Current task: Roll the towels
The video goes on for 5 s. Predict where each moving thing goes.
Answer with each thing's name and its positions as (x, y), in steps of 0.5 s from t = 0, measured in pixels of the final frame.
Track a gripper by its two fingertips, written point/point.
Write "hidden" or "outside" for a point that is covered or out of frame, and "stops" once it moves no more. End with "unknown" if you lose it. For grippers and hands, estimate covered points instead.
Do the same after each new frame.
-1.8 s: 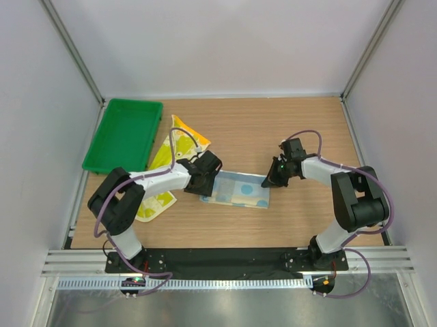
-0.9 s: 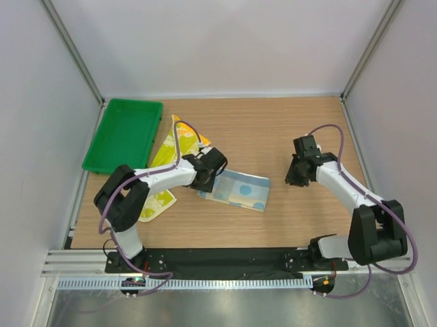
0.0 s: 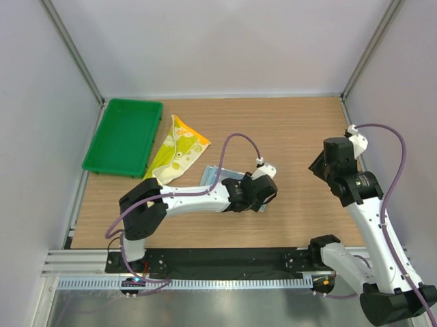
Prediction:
blue polka-dot towel: (234, 188) (234, 188) (233, 188) (231, 188) (231, 188) (232, 188) (228, 189) (222, 189) stops
robot's left gripper: (246, 194)/(256, 200) (237, 199)/(244, 202) (232, 196)/(242, 200) (255, 197)/(264, 204) (257, 202)/(265, 209) (258, 205)/(264, 211) (250, 212)/(250, 212) (245, 213)/(245, 213) (248, 210)/(248, 210) (246, 210)/(246, 210) (247, 216)/(247, 216)
robot's right gripper: (315, 163)/(322, 168) (316, 168)/(321, 170) (315, 168)/(320, 171) (316, 164)/(322, 168) (316, 161)/(322, 165) (314, 161)/(320, 165) (280, 175)/(295, 186) (258, 187)/(270, 198) (252, 189)/(261, 197) (257, 193)/(258, 193) (269, 172)/(285, 181)

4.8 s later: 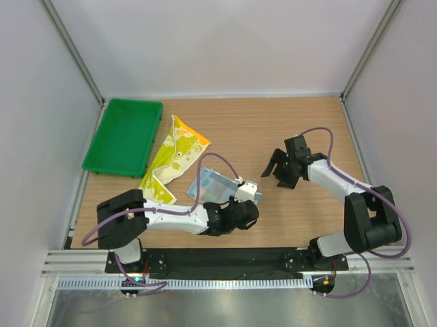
blue polka-dot towel: (222, 191) (222, 196) (222, 200) (221, 201) (219, 201) (219, 201) (218, 201) (217, 202) (216, 202) (215, 203) (214, 205)
robot's left gripper: (245, 215)/(245, 215) (249, 213)/(249, 213) (230, 216)/(230, 216) (229, 218)/(229, 218) (227, 219)/(227, 219) (224, 219)/(224, 219) (222, 220)/(223, 220) (212, 225)/(219, 222) (227, 209)/(236, 212) (222, 216)/(233, 223) (220, 224)/(227, 228)
robot's right gripper: (263, 176)/(278, 185) (272, 164)/(289, 172) (258, 171)/(271, 177) (248, 195)/(251, 196) (244, 199)/(247, 200) (241, 201)/(244, 202) stops

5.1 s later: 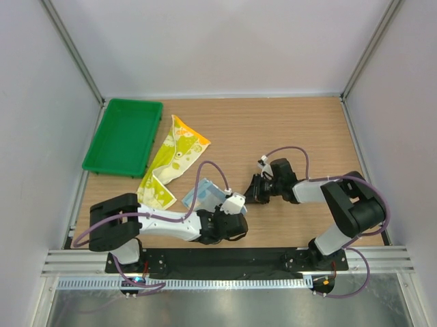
blue polka-dot towel: (214, 206) (216, 208) (222, 208) (223, 209) (223, 210) (223, 210) (222, 209) (222, 210) (223, 212) stops
robot's left gripper: (221, 224)/(226, 227) (226, 226)/(228, 227) (236, 224)/(238, 224) (239, 224)/(240, 224) (238, 223)/(243, 222) (230, 217)/(246, 221) (230, 223)/(242, 229) (236, 227)/(239, 228) (236, 232)/(237, 233) (232, 229)/(232, 229) (232, 228)/(232, 228)
robot's right gripper: (239, 201)/(241, 202) (250, 172)/(260, 176) (253, 191)/(266, 196) (242, 208)/(254, 212) (243, 205)/(244, 205) (243, 206)/(244, 206) (242, 206)/(244, 206) (243, 207)/(244, 207) (237, 195)/(253, 198) (237, 186)/(253, 189) (233, 209)/(244, 211)

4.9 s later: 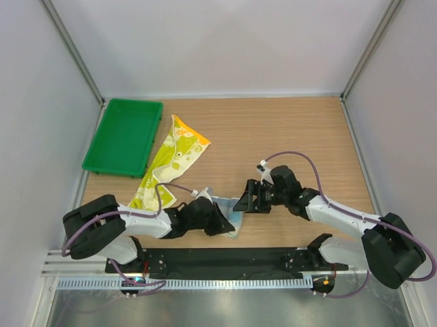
blue polka-dot towel: (221, 214) (219, 214) (217, 213) (216, 212) (218, 209) (223, 208) (225, 208) (227, 209) (224, 209) (214, 207) (209, 206)
robot's left gripper: (232, 228)/(233, 228) (231, 228)/(232, 227) (230, 227)/(230, 226) (228, 226)/(228, 226) (221, 217)/(229, 217) (231, 219)/(242, 225) (233, 221)/(241, 226) (236, 223)/(237, 223) (229, 227)/(230, 227) (217, 219)/(218, 219) (216, 217)/(216, 217)
robot's right gripper: (234, 208)/(245, 210) (233, 210)/(242, 212) (233, 213)/(242, 215) (230, 214)/(232, 215) (234, 203)/(236, 204) (237, 207)/(240, 208) (238, 209)/(241, 210) (240, 208)/(246, 209) (252, 171)/(269, 176) (246, 190)/(259, 196) (233, 196)/(244, 202)

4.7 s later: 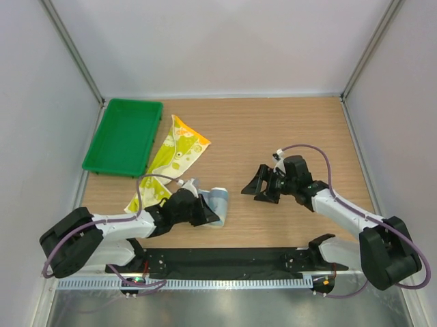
blue polka-dot towel: (210, 206) (208, 207) (207, 208) (219, 203) (234, 202) (240, 203) (242, 202) (242, 202) (261, 203) (268, 207) (282, 221)
robot's left gripper: (217, 217)/(218, 217) (215, 217)/(215, 217) (213, 217)/(214, 217) (205, 215)/(216, 211) (224, 210)/(241, 216) (238, 214)/(255, 225) (241, 216)/(247, 220) (243, 218)/(244, 219) (255, 212)/(256, 213) (259, 220)/(260, 220) (268, 232)/(269, 233)
robot's right gripper: (242, 192)/(254, 198) (226, 203)/(238, 207) (215, 205)/(218, 205) (226, 200)/(229, 200) (247, 200)/(250, 201) (248, 202)/(251, 202) (247, 202)/(250, 202) (246, 202)/(252, 202) (248, 181)/(268, 185) (263, 184)/(283, 189) (282, 188)/(302, 201)

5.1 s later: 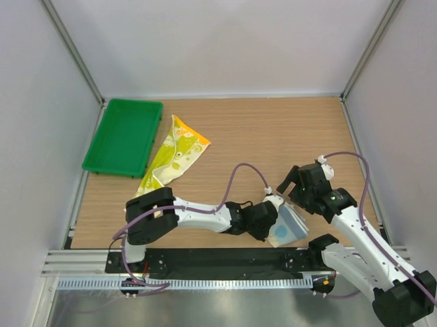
blue polka-dot towel: (285, 224) (261, 207) (254, 204) (251, 204) (251, 205) (254, 208) (228, 187) (221, 181) (234, 201) (203, 176) (207, 182)
robot's left gripper: (266, 235)/(267, 235) (246, 219)/(246, 219) (230, 214)/(240, 220) (227, 195)/(240, 202) (229, 193)/(241, 199) (240, 205)/(245, 207) (226, 188)/(226, 188) (212, 176)/(213, 176) (236, 213)/(237, 213) (187, 171)/(187, 171) (219, 203)/(219, 203)
robot's right gripper: (279, 188)/(298, 202) (273, 162)/(291, 176) (259, 186)/(277, 196) (253, 192)/(272, 201) (255, 191)/(274, 200) (257, 191)/(276, 200) (263, 178)/(283, 189) (269, 175)/(288, 186) (287, 174)/(308, 187) (281, 174)/(302, 186) (284, 174)/(305, 186)

